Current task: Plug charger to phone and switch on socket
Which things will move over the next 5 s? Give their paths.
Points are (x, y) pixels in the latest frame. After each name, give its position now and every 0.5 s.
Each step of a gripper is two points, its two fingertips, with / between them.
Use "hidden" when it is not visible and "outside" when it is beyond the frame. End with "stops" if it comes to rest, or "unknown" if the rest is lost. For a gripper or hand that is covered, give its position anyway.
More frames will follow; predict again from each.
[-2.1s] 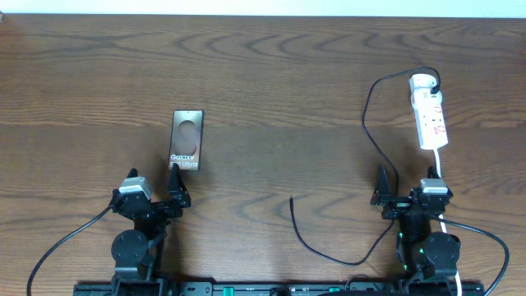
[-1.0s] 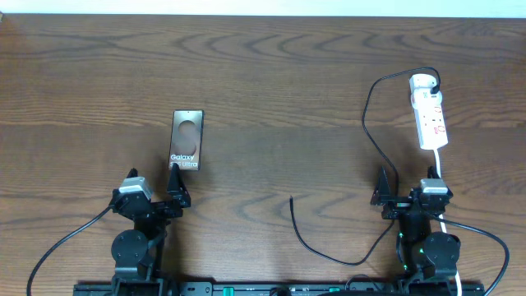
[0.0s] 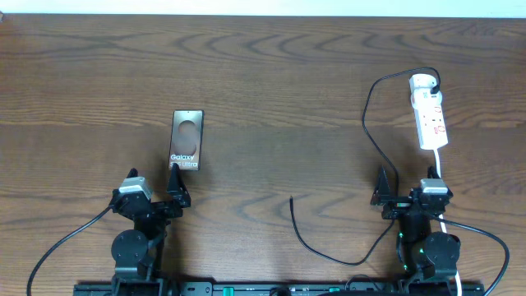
robot's left gripper: (139, 170)/(176, 166) (139, 170)/(176, 166) (139, 170)/(176, 166) (131, 161)/(171, 155) (117, 89)/(165, 86) (150, 107)/(189, 106) (154, 112)/(195, 111) (158, 122)/(197, 121) (164, 125)/(201, 125) (163, 134)/(200, 134) (164, 135)/(200, 135)

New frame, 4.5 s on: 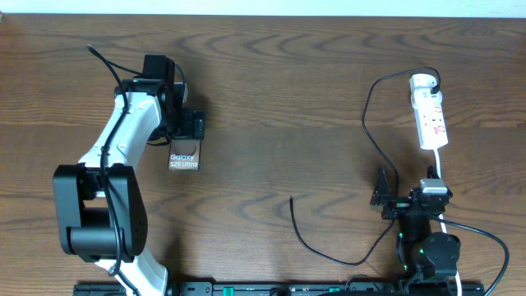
robot's left gripper: (163, 134)/(200, 134) (164, 135)/(200, 135) (165, 137)/(201, 137) (167, 138)/(202, 138) (169, 136)/(204, 137) (171, 140)/(205, 141) stops

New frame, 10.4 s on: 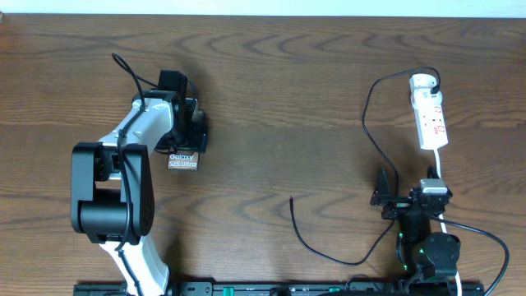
Galaxy S25 Ultra phone: (186, 140) (185, 140) (185, 140) (185, 140) (185, 140) (188, 137) (193, 128) (207, 105) (224, 85) (229, 79) (231, 77)
robot's left gripper: (173, 146)/(202, 149) (174, 146)/(201, 148) (175, 146)/(200, 148) (175, 146)/(200, 148) (175, 146)/(200, 148) (175, 145)/(200, 148) (180, 134)/(206, 135) (206, 121)/(228, 111) (226, 100)/(229, 71) (234, 96)/(229, 62) (235, 93)/(228, 59)

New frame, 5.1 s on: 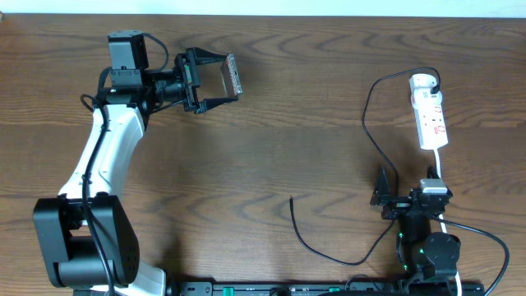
Galaxy S25 Ultra phone: (231, 76) (214, 107) (186, 131) (178, 136) (182, 140) (184, 149) (188, 154) (191, 158) stops
robot's left gripper: (234, 93)/(228, 59) (217, 110)/(224, 82) (176, 145)/(195, 123) (172, 150)/(192, 129) (179, 151)/(200, 131) (181, 166)/(202, 147) (184, 173)/(205, 155) (188, 172)/(209, 154) stops
robot's right gripper: (381, 167)/(427, 168) (381, 167)/(427, 168) (381, 167)/(427, 168) (382, 167)/(428, 167) (379, 168)/(424, 167) (377, 168)/(422, 167) (377, 168)/(422, 167) (377, 169)/(422, 167) (376, 168)/(419, 168) (372, 169)/(410, 167) (366, 171)/(403, 172)

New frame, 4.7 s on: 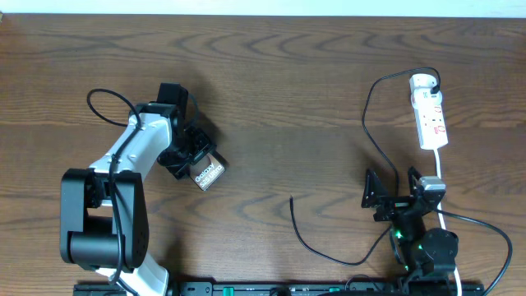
Galaxy S25 Ultra phone: (194, 159) (194, 159) (194, 159) (196, 160) (196, 160) (198, 156) (202, 152) (210, 151) (216, 150) (222, 148) (224, 147)
robot's left gripper: (190, 172)/(211, 154) (190, 172)/(211, 153) (191, 172)/(211, 153) (192, 173)/(213, 155) (192, 173)/(213, 154) (194, 169)/(213, 149) (199, 165)/(215, 142) (209, 163)/(222, 139) (218, 162)/(229, 137) (225, 162)/(233, 135) (227, 162)/(235, 134)
robot's right gripper: (369, 169)/(408, 169) (363, 172)/(399, 171) (352, 165)/(384, 156) (303, 120)/(315, 119) (263, 140)/(269, 136) (243, 154)/(262, 149) (238, 156)/(264, 149) (228, 158)/(258, 149) (229, 155)/(258, 149) (224, 154)/(253, 148) (226, 154)/(250, 152)

